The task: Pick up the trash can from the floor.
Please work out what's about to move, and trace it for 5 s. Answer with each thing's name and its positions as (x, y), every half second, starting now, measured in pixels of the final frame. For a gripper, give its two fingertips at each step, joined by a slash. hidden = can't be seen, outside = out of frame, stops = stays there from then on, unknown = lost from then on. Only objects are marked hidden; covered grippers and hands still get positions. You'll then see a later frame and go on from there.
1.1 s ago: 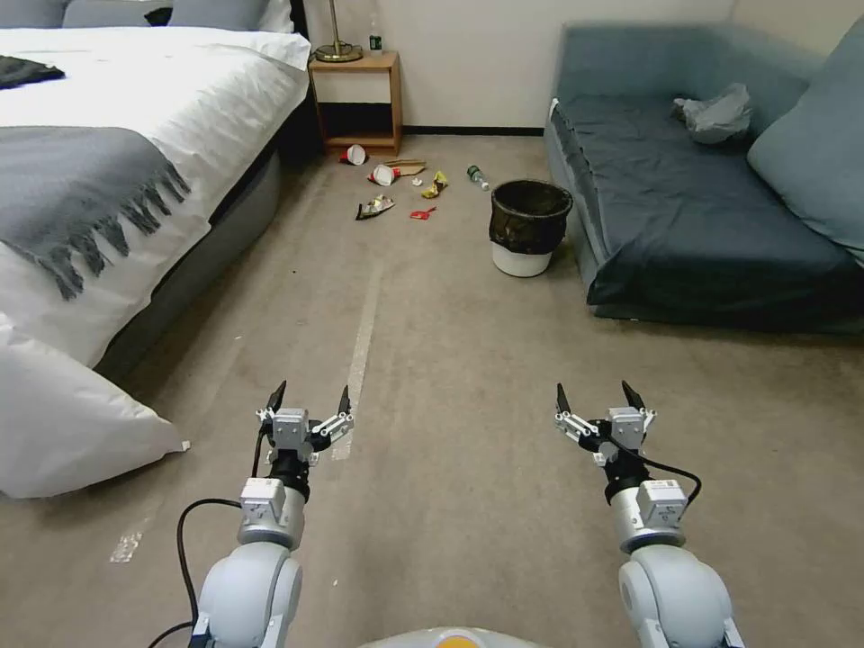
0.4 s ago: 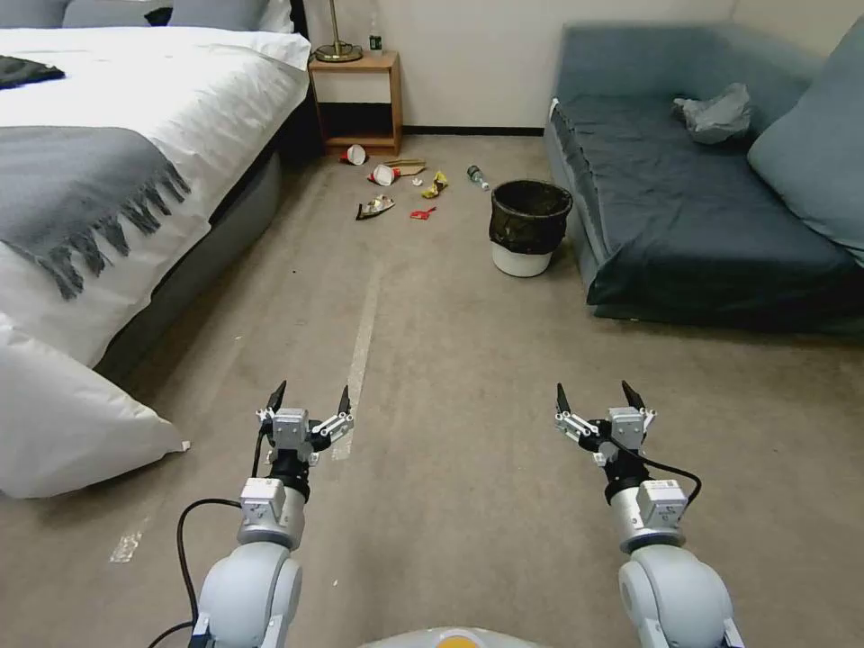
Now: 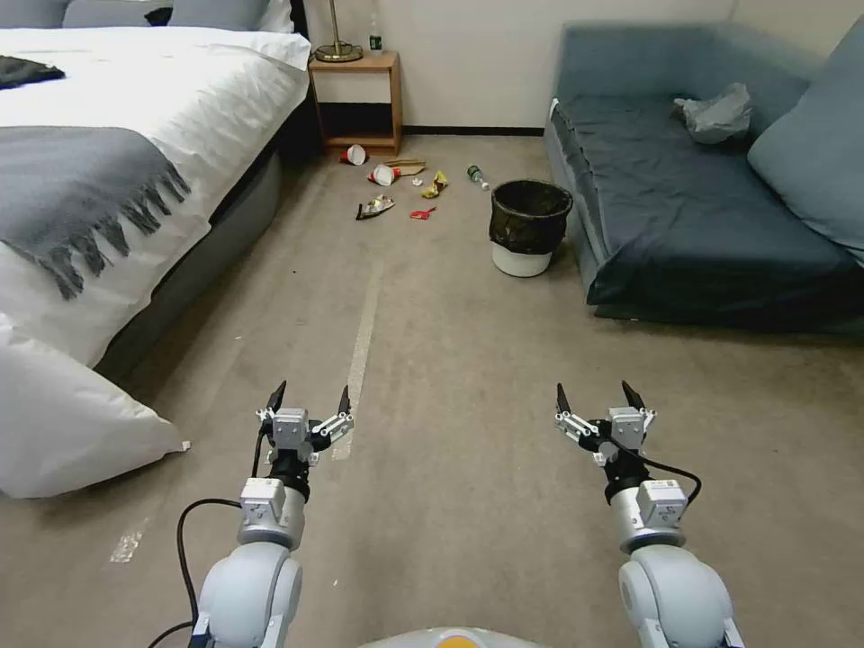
trash can with black liner: (528, 227) (528, 227) (528, 227) (518, 226) (473, 224) (413, 223) (388, 228) (387, 239) (379, 294) (367, 351) (365, 356)
robot's left gripper: (286, 383)/(348, 385) (267, 371)/(331, 367) (250, 358)/(316, 349) (251, 359)/(316, 352) (250, 360)/(316, 353) (245, 355)/(311, 347) (245, 357)/(311, 347) (244, 359)/(310, 348) (247, 356)/(312, 345) (249, 351)/(314, 340) (236, 344)/(297, 324)
robot's right gripper: (624, 378)/(560, 380) (633, 377)/(566, 379) (660, 374)/(585, 378) (662, 376)/(587, 379) (662, 378)/(586, 382) (658, 373)/(582, 379) (653, 371)/(578, 378) (651, 368)/(577, 375) (653, 367)/(580, 373) (652, 364)/(580, 370) (650, 360)/(578, 364)

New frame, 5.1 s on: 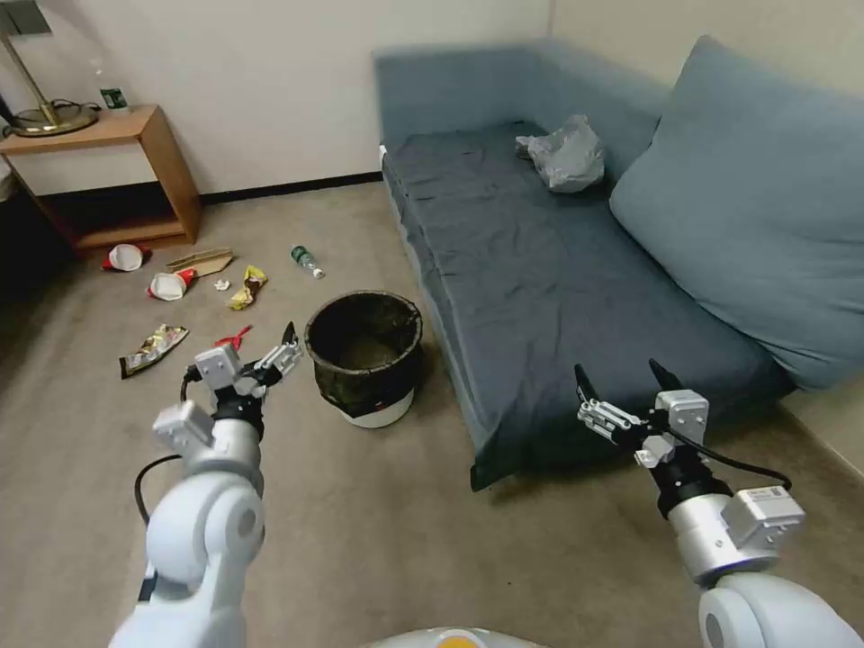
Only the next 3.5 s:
trash can with black liner: (365, 356) (365, 356) (365, 356) (366, 359) (368, 364) (370, 368) (358, 355) (335, 329)
robot's left gripper: (233, 344)/(293, 323) (269, 362)/(316, 336) (290, 350)/(333, 324) (302, 370)/(340, 343) (316, 364)/(336, 350) (316, 357)/(318, 355) (289, 337)/(292, 335) (259, 301)/(262, 299)

